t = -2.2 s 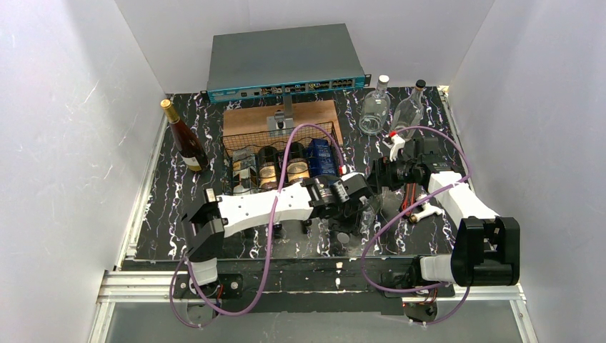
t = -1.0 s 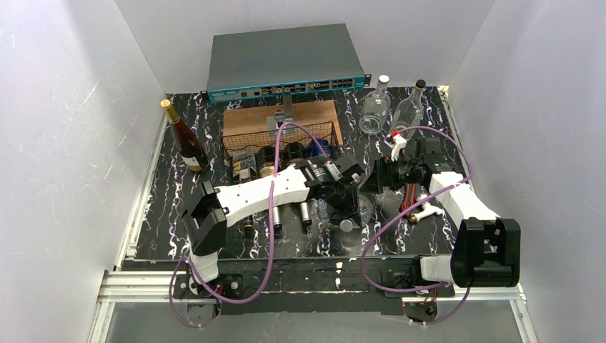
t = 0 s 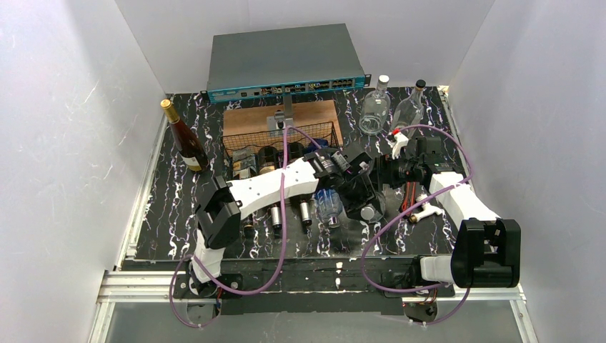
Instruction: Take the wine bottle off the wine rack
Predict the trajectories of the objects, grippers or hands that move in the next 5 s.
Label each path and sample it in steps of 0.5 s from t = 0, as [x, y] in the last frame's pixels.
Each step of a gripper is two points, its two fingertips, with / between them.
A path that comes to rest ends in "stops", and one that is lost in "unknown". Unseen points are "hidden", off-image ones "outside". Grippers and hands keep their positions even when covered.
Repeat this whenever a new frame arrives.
clear round glass bottle with silver cap: [366, 203] [382, 203] [393, 203] [402, 202] [402, 199] stops
left gripper: [359, 214]/[376, 206] [365, 206]/[385, 193] [373, 201]/[394, 186] [382, 198]/[402, 181] [361, 195]/[371, 176] [341, 192]/[340, 171] [288, 213]/[294, 193] [272, 222]/[281, 202] [257, 230]/[269, 209] stops
right gripper: [370, 186]/[374, 165] [372, 184]/[375, 164] [375, 171]/[376, 153] [379, 152]/[377, 136] [381, 142]/[384, 125] [382, 132]/[392, 114] [394, 151]/[408, 161] [398, 163]/[410, 175] [403, 174]/[413, 187] [408, 174]/[418, 181] [408, 173]/[419, 179]

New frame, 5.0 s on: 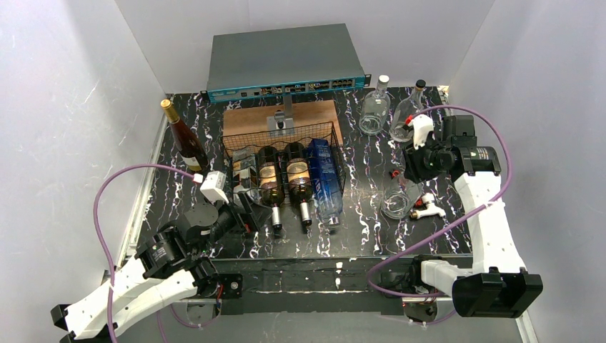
clear round glass bottle with silver cap: [402, 195] [398, 179] [393, 162] [391, 140] [391, 132] stops
left gripper: [256, 231]/[268, 210] [254, 231]/[267, 210] [253, 231]/[265, 210] [251, 233]/[264, 212] [251, 234]/[265, 212] [252, 234]/[266, 213] [255, 233]/[268, 213] [262, 231]/[275, 212] [275, 229]/[287, 213] [286, 226]/[295, 215] [280, 226]/[292, 218]
right gripper: [408, 173]/[419, 179] [403, 155]/[413, 160] [397, 136]/[408, 140] [396, 113]/[407, 117] [394, 103]/[407, 108] [391, 102]/[406, 107] [396, 109]/[407, 122] [387, 139]/[401, 152] [375, 179]/[392, 192] [371, 191]/[389, 203] [372, 190]/[390, 202]

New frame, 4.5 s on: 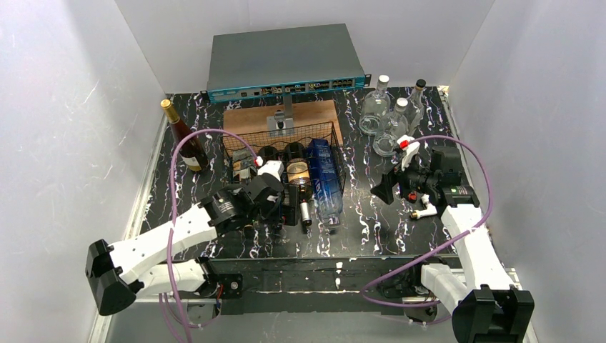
dark green wine bottle with brown label: [271, 183] [271, 183] [271, 183] [271, 183] [271, 184] [271, 190] [272, 200] [270, 209] [268, 218] [266, 225] [267, 232]
left gripper: [286, 226]/[295, 215] [279, 226]/[292, 218] [274, 226]/[289, 221] [274, 226]/[288, 223] [273, 228]/[286, 226] [271, 233]/[282, 233] [267, 242]/[278, 244] [262, 249]/[272, 251] [254, 255]/[264, 259] [247, 258]/[257, 263] [244, 260]/[254, 266]

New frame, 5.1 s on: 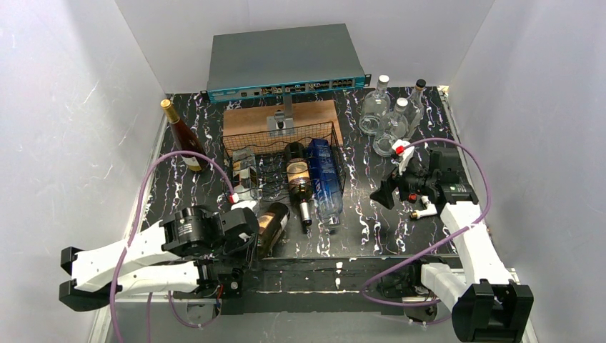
dark green wine bottle with brown label: [268, 234] [274, 241] [282, 244] [289, 246] [294, 251] [300, 256] [326, 241] [348, 211] [357, 197] stops
left gripper: [243, 261]/[254, 267] [246, 261]/[256, 269] [253, 259]/[263, 267] [260, 256]/[269, 265] [263, 257]/[272, 267] [268, 258]/[276, 269] [293, 243]/[301, 257] [320, 214]/[330, 227] [333, 202]/[345, 213] [336, 201]/[349, 211] [338, 200]/[350, 209]
right gripper: [370, 196]/[390, 208] [365, 202]/[388, 212] [362, 206]/[386, 216] [359, 211]/[382, 219] [356, 222]/[362, 208] [355, 228]/[346, 197] [366, 213]/[362, 180] [374, 206]/[368, 178] [369, 208]/[361, 183] [364, 211]/[358, 186] [363, 213]/[357, 188]

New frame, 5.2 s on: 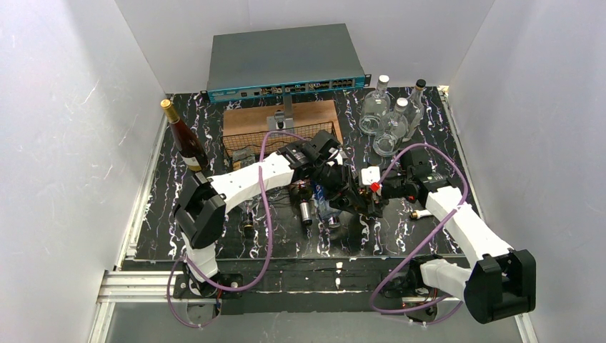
dark green wine bottle with brown label: [358, 199] [358, 199] [359, 198] [364, 194] [368, 192] [372, 176] [371, 154] [364, 138] [363, 133] stops
left gripper: [339, 199]/[351, 208] [338, 200]/[351, 202] [337, 201]/[352, 195] [339, 199]/[357, 184] [334, 184]/[331, 168] [288, 211]/[300, 195] [262, 230]/[283, 213] [254, 236]/[276, 217] stops
right gripper: [362, 214]/[356, 190] [361, 214]/[356, 190] [361, 213]/[357, 189] [362, 209]/[359, 185] [365, 202]/[364, 179] [368, 182]/[373, 163] [367, 156]/[376, 140] [358, 136]/[371, 125] [355, 127]/[371, 117] [359, 122]/[375, 114] [368, 126]/[381, 133]

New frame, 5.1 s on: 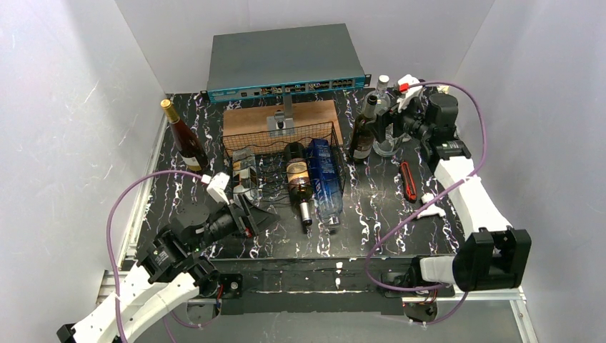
dark wine bottle with gold label and silver neck: [299, 179] [299, 179] [299, 179] [299, 179] [299, 179] [299, 179] [299, 179] [299, 179] [299, 181] [296, 187] [292, 196]
left gripper: [256, 234]/[277, 216] [266, 228]/[284, 212] [284, 224]/[296, 208] [297, 228]/[310, 216] [304, 229]/[319, 219] [302, 226]/[316, 221] [301, 223]/[314, 221] [301, 223]/[313, 221] [299, 225]/[310, 224] [291, 231]/[303, 231] [281, 239]/[293, 241]
right gripper: [370, 127]/[383, 138] [381, 149]/[396, 163] [380, 174]/[398, 187] [379, 178]/[397, 192] stops

